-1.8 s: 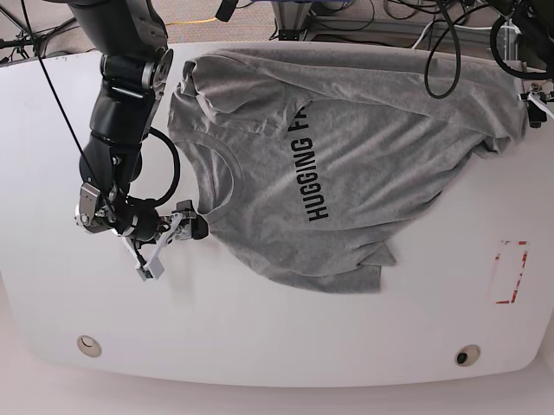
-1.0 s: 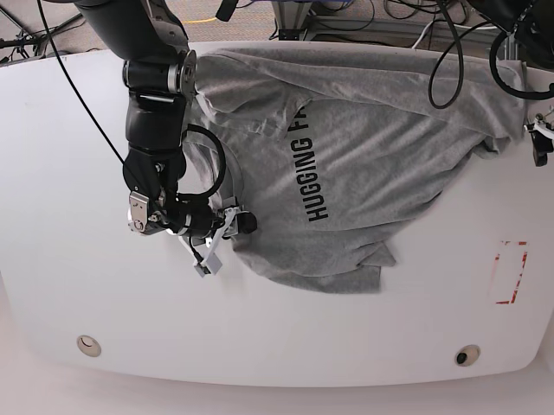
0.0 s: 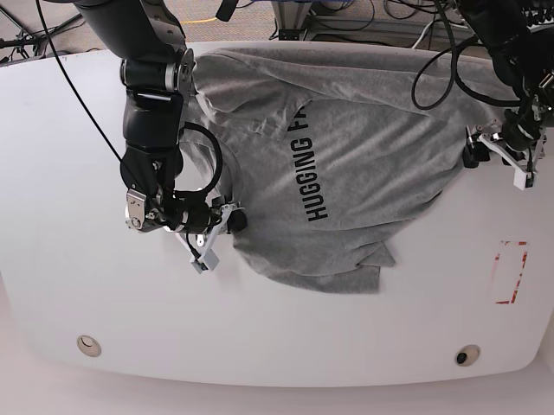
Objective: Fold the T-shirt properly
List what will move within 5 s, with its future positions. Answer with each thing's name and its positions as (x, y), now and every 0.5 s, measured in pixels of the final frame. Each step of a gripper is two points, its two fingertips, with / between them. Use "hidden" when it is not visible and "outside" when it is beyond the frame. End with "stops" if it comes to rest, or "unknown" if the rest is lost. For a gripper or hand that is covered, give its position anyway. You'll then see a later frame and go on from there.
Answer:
grey printed T-shirt: (333, 152) (332, 152) (332, 152) (324, 162) (318, 175) (315, 196) (310, 197) (315, 205) (340, 296) (345, 358) (327, 340)
robot's left gripper: (507, 169)/(473, 171) (506, 171)/(492, 171) (506, 161)/(481, 161) (498, 161)/(496, 161) (526, 189)/(524, 189) outside (536, 196)/(534, 196) (545, 228)/(543, 229) outside outside outside
robot's right gripper: (242, 229)/(238, 230) (240, 229)/(236, 230) (239, 229)/(235, 230) (239, 229)/(236, 230) (221, 260)/(219, 260) (173, 290)/(171, 290) (173, 259)/(172, 260) (168, 290)/(167, 290) (142, 382)/(140, 382) outside outside

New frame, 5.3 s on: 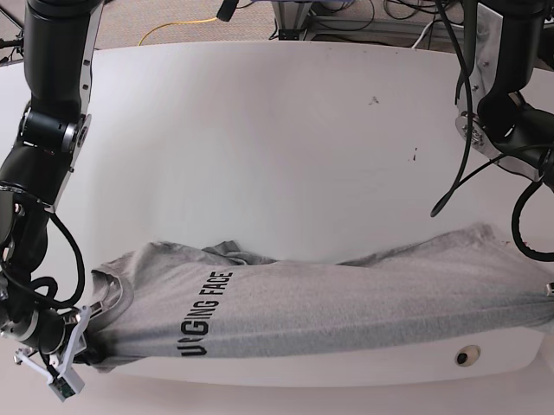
grey printed T-shirt: (325, 301) (318, 235) (310, 199) (303, 172) (301, 165) (299, 157) (299, 153) (299, 149) stops
robot's left gripper: outside (544, 245)/(543, 245) (527, 169)/(525, 168) (498, 152)/(497, 152) (503, 137)/(501, 137) (514, 128)/(501, 125) (531, 144)/(502, 133) (490, 143)/(462, 130) (486, 123)/(458, 110) (515, 116)/(490, 103) (536, 128)/(510, 114)
robot's right gripper: (94, 368)/(92, 369) (118, 258)/(116, 259) (124, 175)/(123, 176) (138, 119)/(136, 119) (137, 102)/(135, 103) (132, 94)/(109, 105) (116, 106)/(78, 119) (165, 102)/(134, 116) (161, 101)/(152, 104) (147, 91)/(138, 94) (126, 106)/(117, 110)

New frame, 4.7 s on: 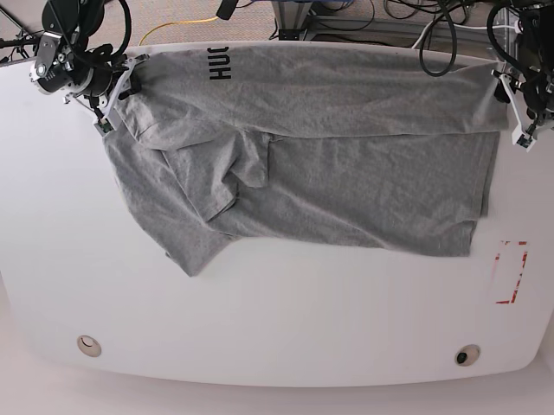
robot's left gripper: (525, 118)/(500, 104) outside/(533, 126) outside/(527, 171) outside/(527, 221) (546, 227)/(515, 221) (542, 227)/(512, 222) (539, 244)/(503, 260) (501, 234)/(468, 249) (487, 241)/(463, 254) (448, 248)/(431, 249) (446, 245)/(444, 245)
robot's right gripper: (138, 93)/(129, 96) (119, 116)/(110, 120) (128, 177)/(99, 186) (134, 235)/(108, 239) (161, 230)/(137, 232) (161, 228)/(152, 228) stops

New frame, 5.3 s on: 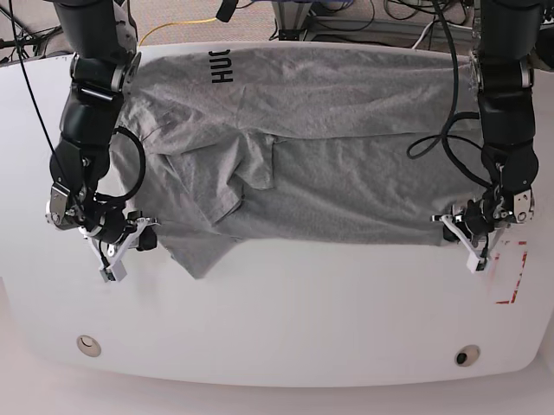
grey printed T-shirt: (302, 149) (302, 150) (302, 150) (302, 150) (302, 156) (300, 171) (301, 150) (302, 132) (304, 119) (307, 108) (308, 106)
robot's left gripper: (449, 241)/(448, 241) (457, 265)/(455, 264) (455, 259)/(453, 258) (454, 253)/(452, 253) (455, 269)/(454, 268) (468, 265)/(466, 264) (469, 215)/(468, 214) (478, 166)/(477, 166) (483, 155)/(482, 154) (485, 137)/(483, 135) (511, 143)/(485, 126)
robot's right gripper: (154, 244)/(151, 245) (147, 260)/(146, 260) (170, 251)/(143, 253) (170, 234)/(160, 234) (162, 248)/(162, 248) (130, 256)/(129, 256) (129, 210)/(129, 210) (124, 168)/(124, 168) (131, 145)/(131, 145) (137, 123)/(136, 123) (138, 115)/(94, 126)

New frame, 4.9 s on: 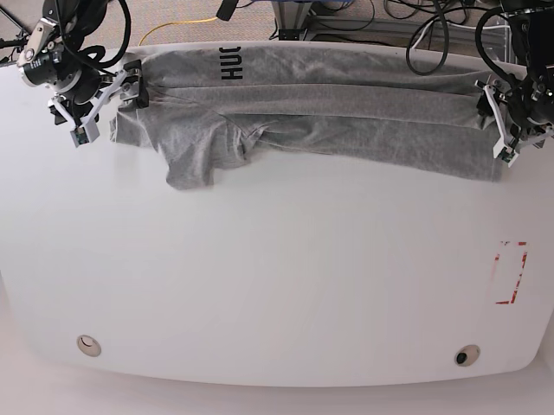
grey printed T-shirt: (308, 106) (308, 106) (305, 112) (289, 138) (280, 145) (280, 145) (280, 145) (281, 145) (284, 143) stops
robot's left gripper: (506, 134)/(480, 118) (504, 164)/(477, 147) (497, 135)/(471, 122) (479, 148)/(453, 134) (469, 151)/(442, 139) stops
robot's right gripper: (146, 105)/(102, 118) (157, 139)/(128, 149) (145, 114)/(142, 115) (114, 167)/(111, 167) (93, 201)/(69, 201) (161, 225)/(132, 230) (173, 216)/(145, 219) (153, 220)/(153, 220) (115, 191)/(115, 191) (116, 162)/(110, 163) (92, 146)/(63, 147)

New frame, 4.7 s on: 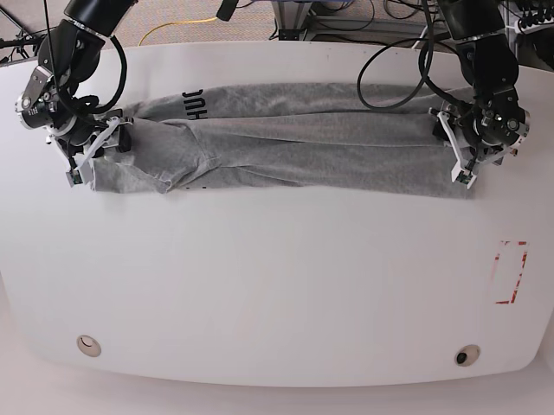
robot's left gripper: (467, 150)/(441, 138) (467, 154)/(441, 141) (474, 168)/(446, 154) (501, 184)/(467, 173) (519, 156)/(486, 156) (504, 143)/(476, 146) (474, 153)/(447, 151) (458, 148)/(452, 146) (441, 168)/(435, 163) (482, 186)/(453, 171) (496, 149)/(471, 148)
robot's right gripper: (124, 153)/(104, 156) (114, 162)/(85, 166) (166, 154)/(158, 156) (177, 150)/(171, 151) (176, 152)/(171, 153) stops

